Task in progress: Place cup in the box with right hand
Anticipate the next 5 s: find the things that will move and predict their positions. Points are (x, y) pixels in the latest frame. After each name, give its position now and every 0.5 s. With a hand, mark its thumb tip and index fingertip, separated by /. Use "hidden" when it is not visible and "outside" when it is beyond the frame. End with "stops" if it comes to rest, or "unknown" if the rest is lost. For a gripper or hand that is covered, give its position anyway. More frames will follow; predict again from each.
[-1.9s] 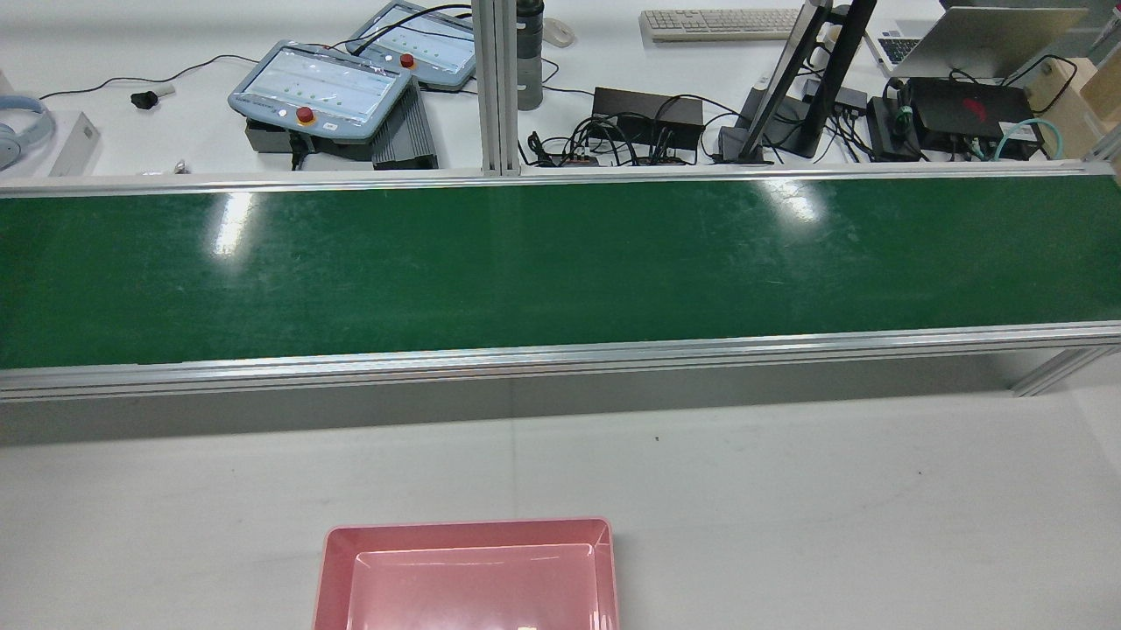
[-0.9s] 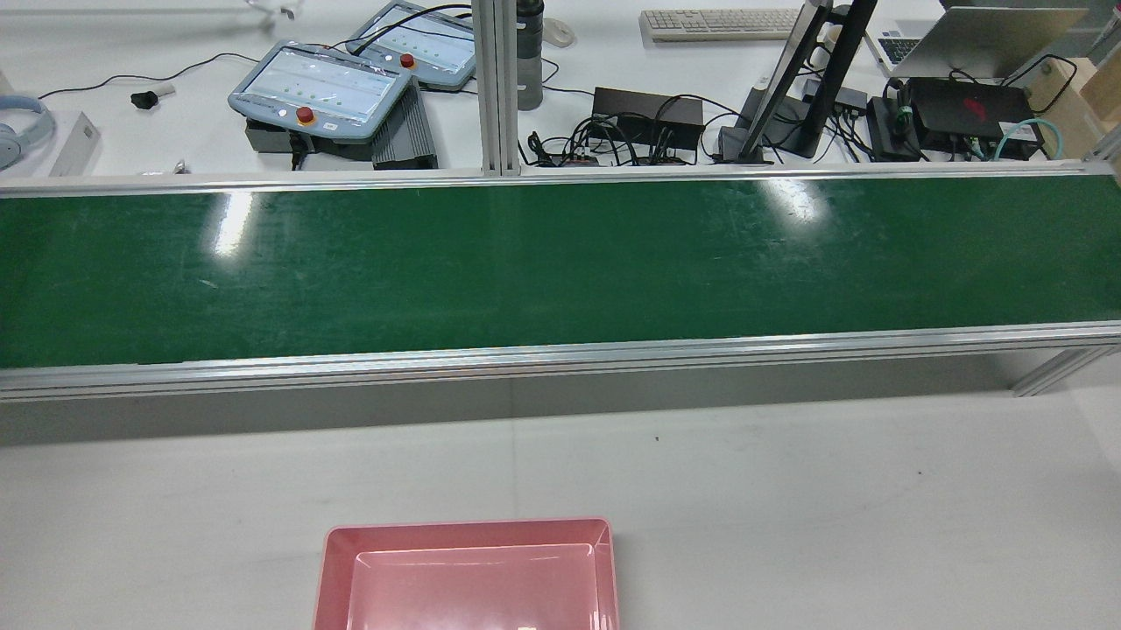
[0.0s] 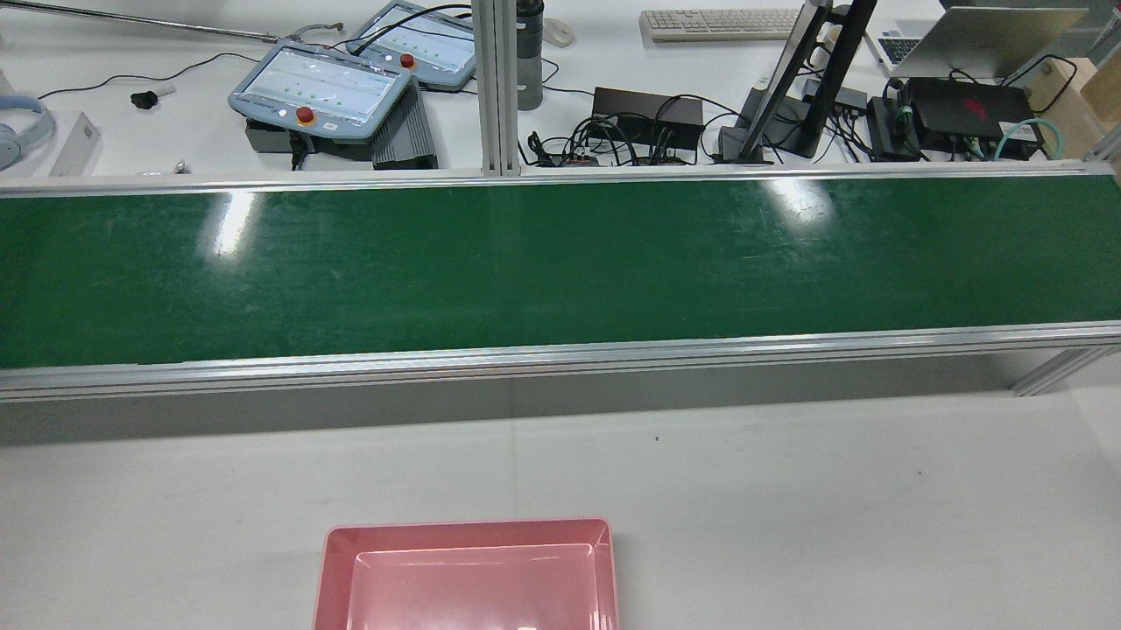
human hand on the right: outside outside outside outside outside (641, 2)/(659, 5) (641, 2)/(659, 5) (641, 2)/(659, 5) outside (736, 7)/(767, 25) (739, 7)/(766, 25)

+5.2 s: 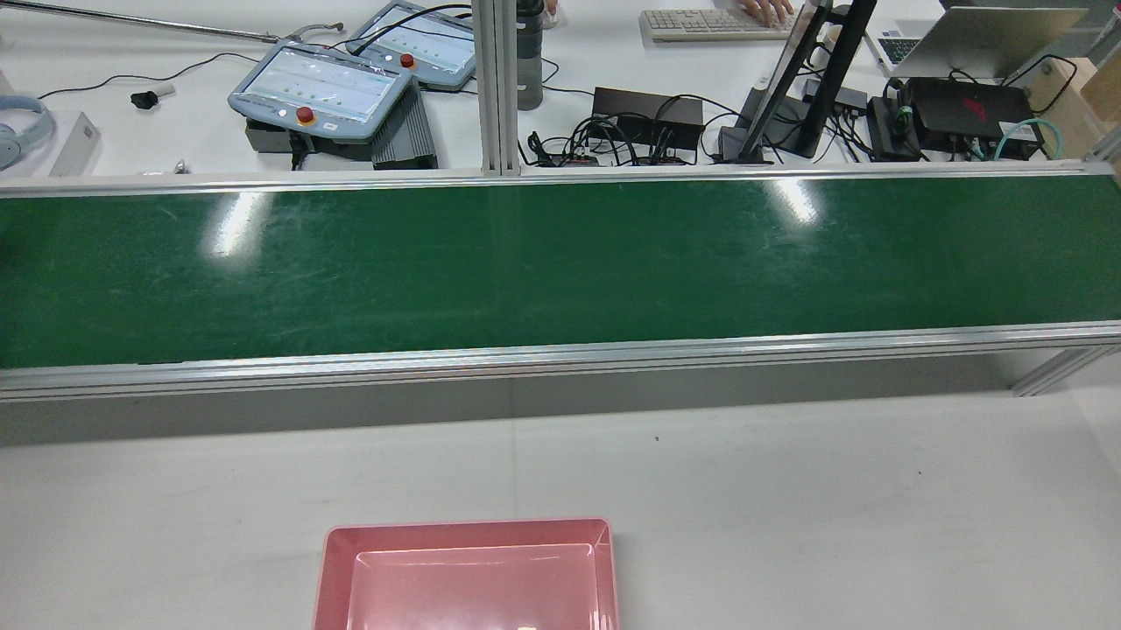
light blue plastic cup: hidden (2, 257) (6, 248) (13, 240) (25, 236) (40, 234) (55, 233) (76, 232) (97, 231) (118, 231) (137, 230)
five-fingered robot hand: outside (1107, 74)/(1119, 4) outside outside (1109, 80)/(1119, 5) (1110, 79)/(1119, 4) (1109, 79)/(1117, 3) (1099, 78)/(1105, 2) (1090, 77)/(1092, 0) (1042, 111)/(1045, 6) (1054, 106)/(1034, 16)
human hand on the right: (741, 7)/(765, 25) (739, 7)/(767, 26) (715, 5)/(740, 20) (698, 5)/(721, 18) (704, 6)/(728, 19) (709, 4)/(739, 15) (713, 2)/(745, 13) (699, 4)/(725, 16) (684, 7)/(705, 19) stops

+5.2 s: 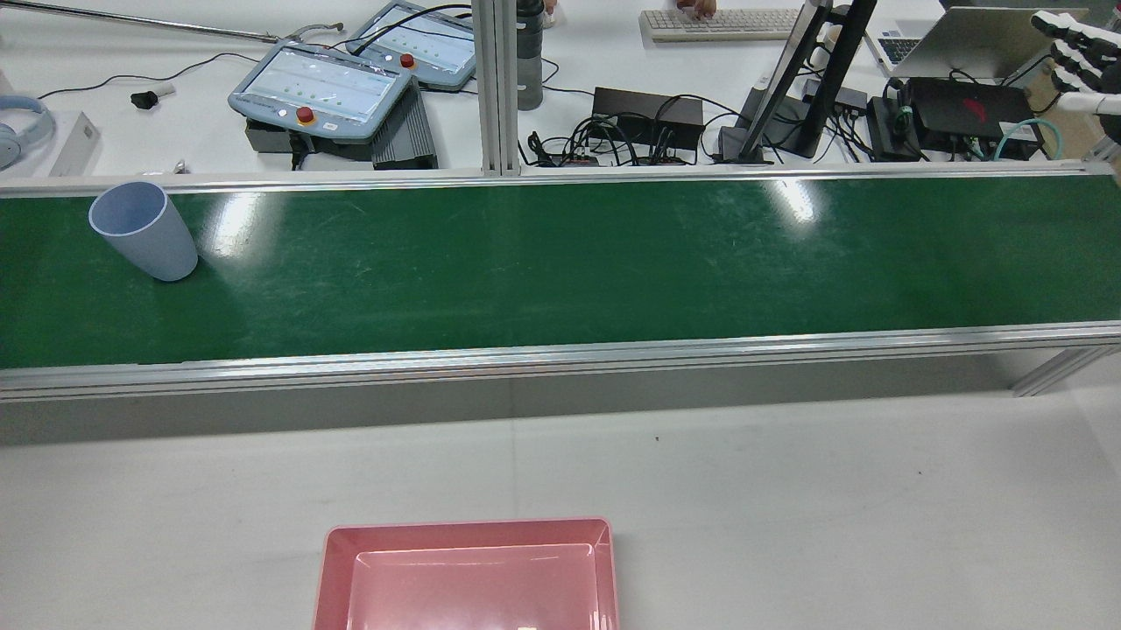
light blue plastic cup: (144, 229) (166, 229) (187, 229) (208, 228) (229, 227) (249, 227) (269, 226) (289, 225) (310, 225) (331, 224) (351, 224)
five-fingered robot hand: (1061, 101)/(1033, 19) (1074, 60)/(1024, 25) (1030, 101)/(1012, 28) (1047, 94)/(1033, 13) (1071, 80)/(1062, 3) (1079, 69)/(1074, 0) (1077, 61)/(1072, 0) (1066, 62)/(1058, 1) (1040, 77)/(1027, 2) (1014, 92)/(995, 4) (988, 113)/(966, 17)

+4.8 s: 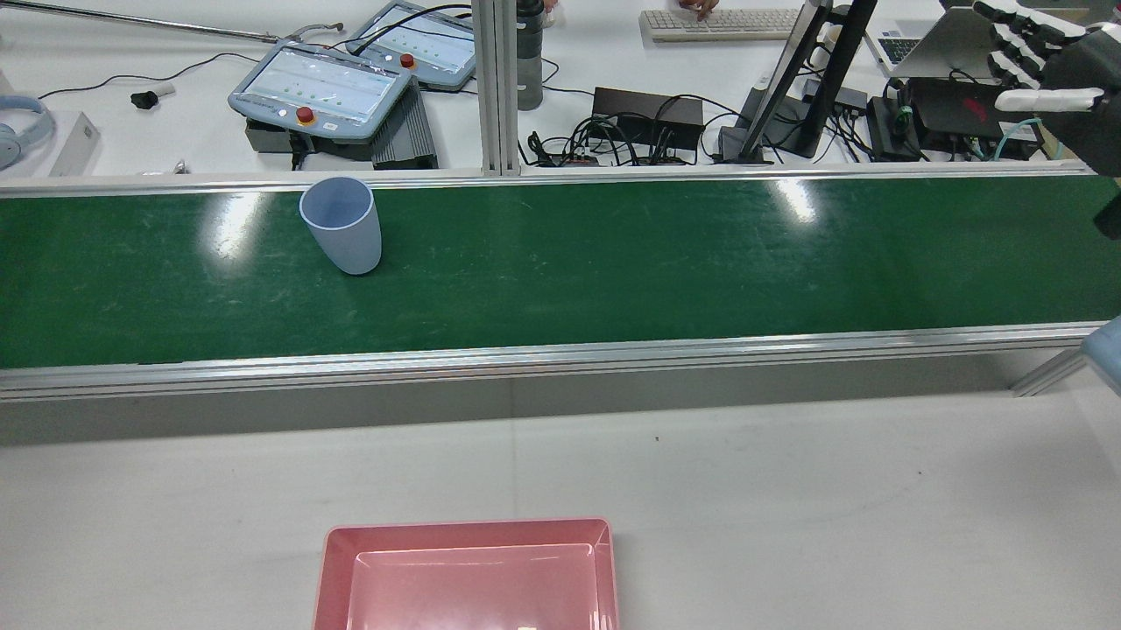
light blue plastic cup: (343, 224) (363, 223) (383, 222) (403, 222) (423, 220) (442, 220) (461, 219) (480, 218) (501, 218) (522, 217) (542, 217)
five-fingered robot hand: (998, 101)/(976, 5) (972, 132)/(949, 35) (949, 160)/(926, 63) (934, 166)/(904, 80) (906, 169)/(873, 91) (895, 173)/(864, 92) (874, 179)/(848, 93) (855, 187)/(833, 99) (840, 197)/(820, 110) (827, 207)/(807, 121) (821, 209)/(803, 122)
human hand on the right: (681, 4)/(701, 19) (681, 4)/(701, 19) (682, 4)/(702, 19) (700, 5)/(727, 21) (727, 7)/(754, 25) (721, 7)/(745, 22) (701, 6)/(726, 20) (690, 5)/(713, 20) stops

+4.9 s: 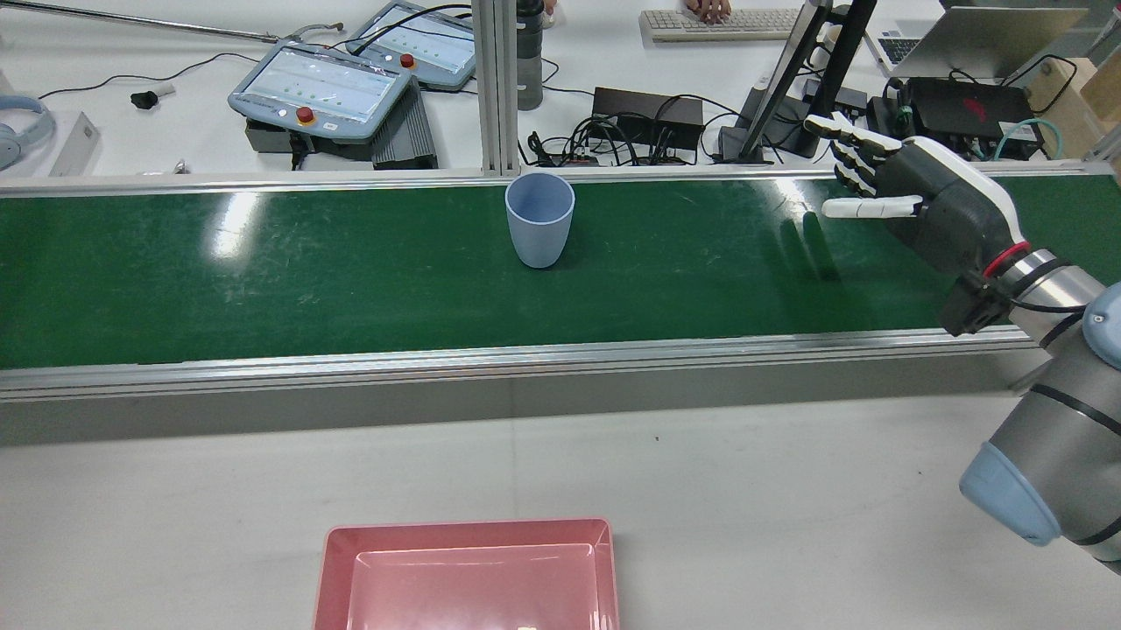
light blue plastic cup: (540, 217) (558, 217) (577, 217) (598, 215) (618, 215) (638, 215) (655, 214) (672, 214) (690, 214) (707, 214) (725, 212)
five-fingered robot hand: (823, 208)/(804, 122) (810, 213)/(795, 122) (798, 206)/(790, 109) (775, 218)/(762, 115) (767, 227)/(752, 127) (764, 231)/(750, 131) (761, 234)/(747, 134) (757, 238)/(743, 139) stops
human hand on the right: (688, 5)/(706, 21) (692, 5)/(711, 20) (737, 2)/(764, 12) (751, 5)/(777, 21) (716, 4)/(741, 14) (708, 4)/(738, 18) (726, 3)/(753, 17) (743, 2)/(767, 14) (740, 5)/(769, 24) (739, 5)/(769, 26) outside

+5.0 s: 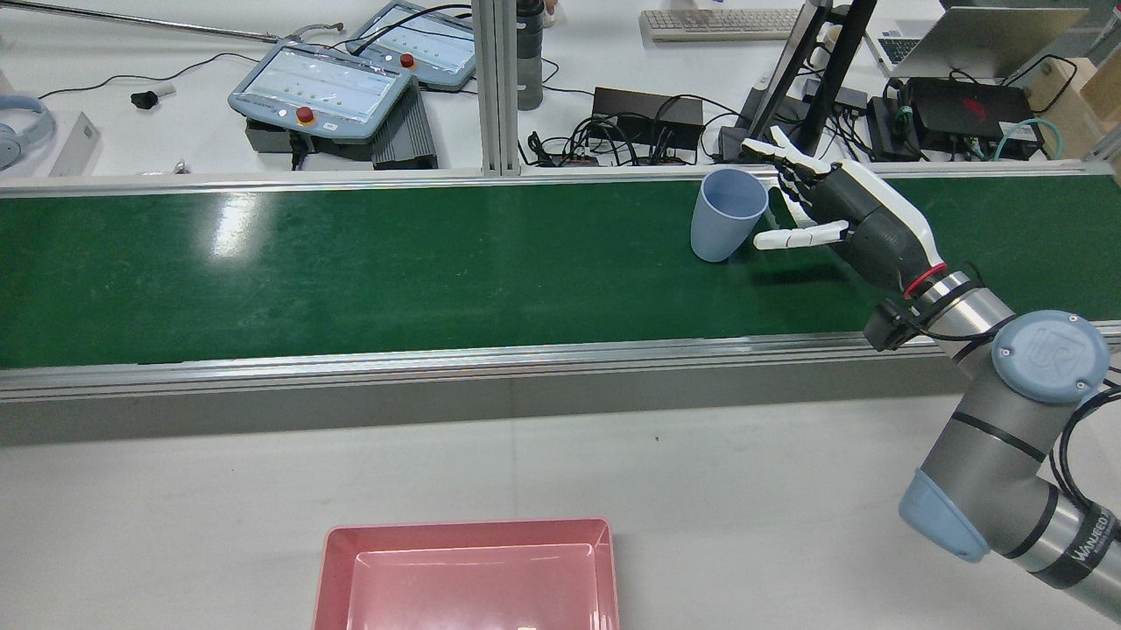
light blue plastic cup: (727, 212) (746, 212) (763, 212) (764, 211) (761, 210) (712, 178) (643, 244) (548, 434) (529, 528) hidden hidden
five-fingered robot hand: (755, 241)/(743, 144) (751, 247)/(739, 147) (751, 248)/(739, 152) (744, 241)/(723, 156) (735, 232)/(705, 161) (686, 195)/(645, 146) (618, 260)/(553, 200) (515, 478)/(447, 387) (488, 595)/(431, 467) (498, 599)/(437, 454) (504, 590)/(440, 439)
human hand on the right: outside (650, 2)/(662, 5) (645, 2)/(659, 5) (645, 2)/(659, 5) (645, 2)/(659, 5) (649, 2)/(662, 7) (713, 8)/(734, 23) (732, 9)/(755, 25) (737, 9)/(765, 26) stops

